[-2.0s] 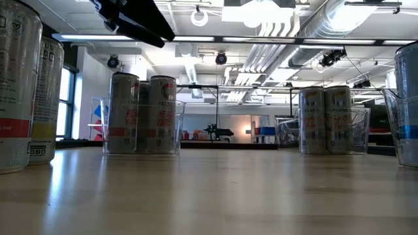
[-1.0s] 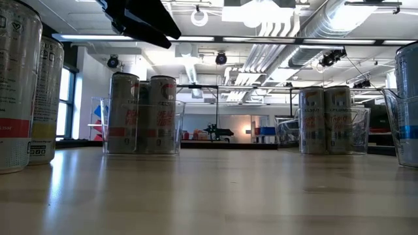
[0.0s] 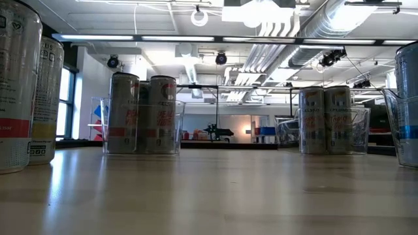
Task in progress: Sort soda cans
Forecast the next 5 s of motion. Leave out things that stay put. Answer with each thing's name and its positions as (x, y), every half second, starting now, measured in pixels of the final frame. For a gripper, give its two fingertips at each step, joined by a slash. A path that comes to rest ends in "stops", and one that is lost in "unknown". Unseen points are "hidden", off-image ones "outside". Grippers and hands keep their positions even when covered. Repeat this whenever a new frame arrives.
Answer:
red-banded Peach Vibe can: (5, 85) (5, 85) (5, 85) (5, 85) (85, 67) (184, 88) (213, 100) (205, 101) (193, 103) (192, 103) (194, 86)
robot's left gripper: outside outside (55, 18)/outside (46, 55)/outside (84, 45)/(27, 26) (206, 66)/(188, 63) (220, 77)/(197, 79) (211, 79)/(186, 81) (176, 72)/(149, 68) (170, 63)/(149, 60) (191, 71)/(177, 68)
robot's right gripper: outside outside outside outside outside outside/(321, 8) (301, 90)/(293, 92) (276, 84)/(268, 87) (248, 89)/(251, 97) (238, 55)/(238, 69) outside/(256, 16)

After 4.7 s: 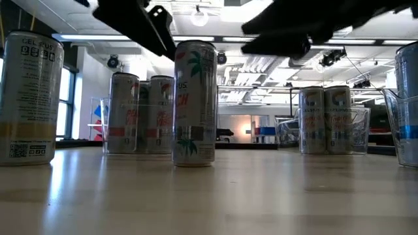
red-banded Peach Vibe can: (195, 103) (193, 75) (192, 47) (190, 20) (171, 88) (159, 111) (152, 114) hidden hidden hidden hidden
robot's left gripper: (181, 62)/(166, 57) (203, 64)/(189, 57) (213, 65)/(211, 55) (187, 7)/(195, 3) (164, 73)/(172, 71) (156, 93)/(164, 89) (156, 96)/(165, 90) (160, 85)/(168, 76) outside outside outside
robot's right gripper: (243, 30)/(242, 49) outside/(261, 11) outside/(273, 5) outside outside outside outside outside/(289, 0) outside outside outside

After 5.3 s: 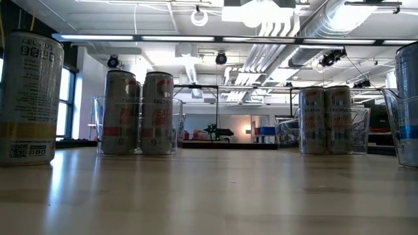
yellow-banded Tropical Vibe can: (30, 98) (35, 98) (67, 97) (90, 94) (114, 93) (159, 93) (192, 99) (198, 101) (199, 100) (199, 99) (206, 99)
robot's left gripper: outside (16, 135)/outside (31, 137)/outside (39, 155)/(13, 159) (93, 108)/(60, 85) (139, 110)/(123, 95) (177, 123)/(177, 113) (169, 82)/(158, 64) (170, 101)/(162, 92) (182, 87)/(184, 79) (171, 80)/(178, 76)
robot's right gripper: outside outside outside outside/(249, 8) outside/(241, 16) outside (188, 27)/(193, 47) (189, 31)/(195, 51) outside/(212, 17) (210, 83)/(221, 91) (246, 86)/(246, 98)

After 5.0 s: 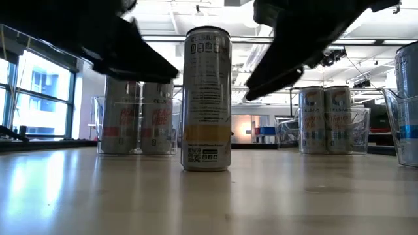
yellow-banded Tropical Vibe can: (206, 99) (206, 99) (210, 98) (212, 98) (212, 100) (210, 101) (225, 95) (266, 80) (288, 92) (297, 113) (300, 120)
robot's left gripper: (171, 80)/(178, 76) (178, 108)/(180, 100) (166, 112)/(171, 110) (178, 117)/(181, 112) (191, 98)/(196, 89) (191, 96)/(197, 88) (191, 96)/(196, 87) (189, 97)/(194, 89) (191, 99)/(196, 91) (192, 101)/(200, 93) (192, 102)/(199, 94)
robot's right gripper: (246, 86)/(246, 98) (222, 100)/(231, 105) (259, 113)/(258, 121) (233, 91)/(232, 100) (206, 53)/(211, 69) (201, 43)/(207, 60) (207, 43)/(215, 54) (269, 16)/(279, 19) (282, 72)/(294, 72) (289, 84)/(300, 85) (294, 90)/(306, 90)

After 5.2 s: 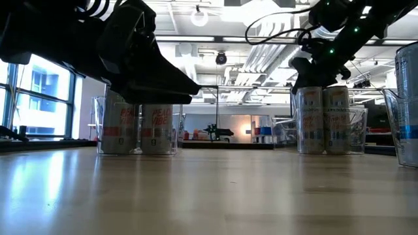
robot's left gripper: (192, 102)/(199, 94) (192, 102)/(199, 94) (192, 102)/(199, 94) (192, 102)/(199, 94) (192, 102)/(199, 94) (192, 102)/(199, 95) (192, 102)/(199, 95) (207, 67)/(215, 50) (197, 8)/outside (182, 11)/outside outside
robot's right gripper: (294, 92)/(305, 92) (294, 94)/(306, 95) (291, 95)/(305, 97) (288, 77)/(300, 80) (320, 80)/(335, 80) (313, 98)/(328, 99) (309, 95)/(323, 97) (313, 68)/(325, 72) (321, 25)/(318, 44) outside outside

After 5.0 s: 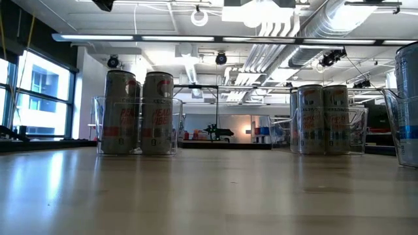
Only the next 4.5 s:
clear bin of Arctic Vibe cans: (413, 124) (413, 124) (413, 124) (413, 124) (412, 124) (405, 123) (387, 119) (372, 116) (366, 114) (365, 114)
robot's left gripper: outside (164, 7)/outside outside outside outside outside outside outside outside outside
robot's right gripper: outside outside outside outside outside outside outside (373, 69)/(369, 73) (354, 26)/(335, 58) outside

